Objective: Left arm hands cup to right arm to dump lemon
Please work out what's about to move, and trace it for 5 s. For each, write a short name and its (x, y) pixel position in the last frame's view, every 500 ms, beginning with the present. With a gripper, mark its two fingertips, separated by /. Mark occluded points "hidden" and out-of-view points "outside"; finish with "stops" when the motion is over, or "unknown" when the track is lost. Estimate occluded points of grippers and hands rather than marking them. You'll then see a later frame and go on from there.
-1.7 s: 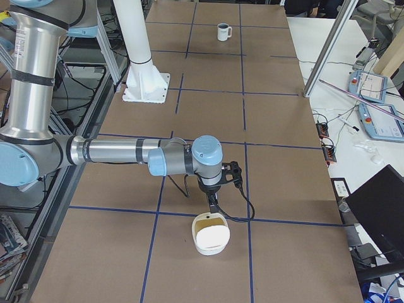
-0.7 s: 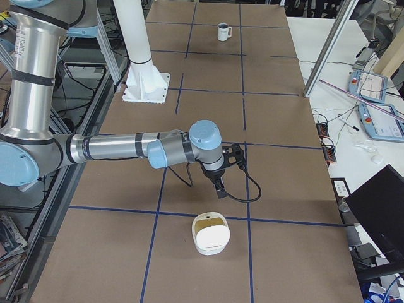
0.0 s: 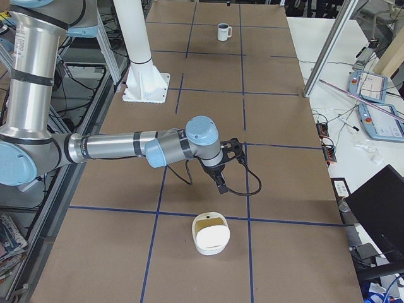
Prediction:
white mug: (223, 32) (223, 32) (223, 32) (225, 31) (228, 29) (231, 27) (236, 27) (241, 30) (241, 36) (236, 41) (231, 47)
robot's left gripper: (231, 3)/(229, 8) (225, 17)/(225, 22) (223, 24)/(223, 28) (223, 26)/(223, 29) (223, 28)/(223, 28) (228, 23)/(228, 23) (236, 18)/(236, 18) (240, 23)/(240, 23) (238, 29)/(238, 30) (233, 36)/(233, 36) (226, 43)/(226, 43)
robot's right gripper: (216, 170)/(223, 190) (215, 171)/(223, 192) (215, 172)/(222, 193) (215, 173)/(222, 193) (215, 172)/(222, 193) (218, 164)/(226, 184) (230, 130)/(245, 143) (231, 90)/(245, 97) (220, 60)/(233, 65) (214, 53)/(225, 58) (213, 54)/(224, 59)

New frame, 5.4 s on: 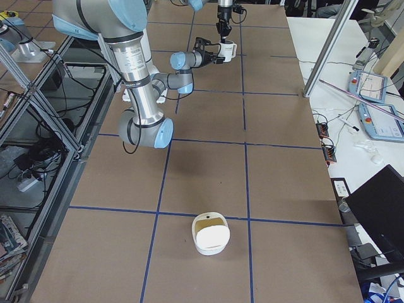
white mug: (227, 51) (224, 52) (222, 52) (221, 52) (220, 51) (219, 52) (227, 57) (240, 65) (245, 75) (247, 86) (247, 100)
robot's left gripper: (223, 45)/(223, 45) (220, 46)/(220, 46) (218, 46)/(218, 46) (216, 46)/(217, 46) (214, 44)/(216, 46) (216, 37)/(219, 40) (226, 31)/(226, 36) (232, 17)/(230, 23) stops
robot's right gripper: (214, 54)/(225, 59) (214, 54)/(225, 59) (214, 54)/(225, 59) (214, 54)/(225, 59) (215, 54)/(225, 58) (213, 55)/(223, 59) (220, 55)/(228, 63) (235, 64)/(241, 74) (248, 78)/(255, 87) (255, 91)/(262, 102) (243, 96)/(247, 111)

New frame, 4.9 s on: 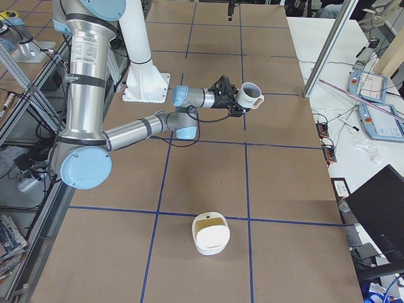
white mug: (249, 96) (235, 126) (220, 156) (209, 176) (205, 183) (206, 186) (206, 189) stops
yellow lemon: hidden hidden hidden (208, 175) (204, 183) hidden hidden (209, 225) hidden hidden hidden
robot's right gripper: (245, 95)/(250, 109) (230, 117)/(234, 135) (217, 147)/(221, 166) (207, 164)/(209, 182) (204, 168)/(205, 182) (207, 172)/(207, 181) (209, 179)/(208, 182) (209, 185)/(209, 183) (209, 187)/(209, 184) (209, 188)/(209, 184) (207, 189)/(208, 190)

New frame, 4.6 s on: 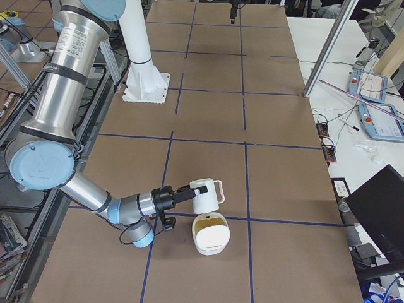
white mug: (205, 196) (206, 191) (207, 186) (217, 169) (230, 143) (237, 114) (244, 85) (246, 70) (245, 67) (242, 64) (237, 60)
robot's left gripper: (235, 19)/(233, 26) (235, 19)/(233, 26) (235, 19)/(233, 26) (235, 19)/(232, 26) (234, 20)/(232, 26) (234, 20)/(232, 27) (235, 25)/(233, 31) (239, 33)/(240, 39) (240, 35)/(242, 39) (236, 39)/(239, 43) (234, 43)/(237, 47)
robot's right gripper: (209, 188)/(209, 185) (206, 186)/(207, 190) (206, 173)/(208, 186) (216, 154)/(218, 173) (232, 131)/(236, 152) (243, 113)/(250, 129) (244, 83)/(252, 95) (241, 70)/(247, 78) (243, 68)/(248, 74) (239, 67)/(245, 71) (233, 63)/(238, 67)

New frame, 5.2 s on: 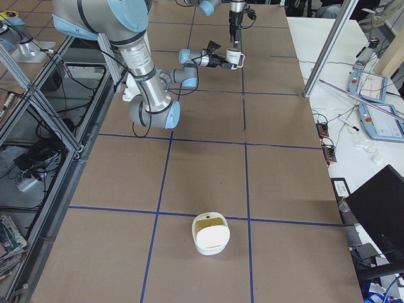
white mug: (234, 59) (233, 58) (231, 58) (230, 58) (230, 59) (234, 58) (240, 56) (247, 53) (242, 39) (234, 29) (231, 27)
robot's left gripper: (232, 44)/(235, 49) (230, 49)/(232, 52) (230, 50)/(231, 53) (230, 50)/(231, 53) (230, 52)/(231, 52) (231, 52)/(232, 52) (240, 51)/(240, 52) (247, 45)/(248, 45) (244, 33)/(244, 33) (235, 22)/(235, 22) (230, 20)/(230, 21)
robot's right gripper: (232, 62)/(237, 66) (230, 61)/(236, 66) (228, 61)/(233, 65) (228, 61)/(233, 65) (227, 60)/(233, 65) (227, 60)/(233, 65) (227, 61)/(232, 66) (225, 53)/(231, 59) (231, 51)/(238, 56) (248, 62)/(255, 69) (255, 74)/(261, 84)

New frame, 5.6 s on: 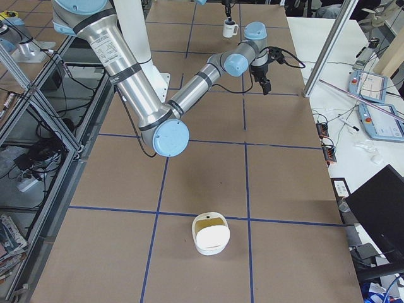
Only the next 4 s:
robot's left gripper: (231, 23)/(231, 23) (228, 28)/(228, 28) (229, 21)/(227, 25) outside/(225, 3) outside/(217, 0) stops
robot's right gripper: (257, 82)/(266, 94) (256, 84)/(265, 96) (258, 97)/(267, 109) (257, 124)/(267, 139) (233, 161)/(240, 179) (217, 183)/(222, 204) (212, 187)/(217, 208) stops

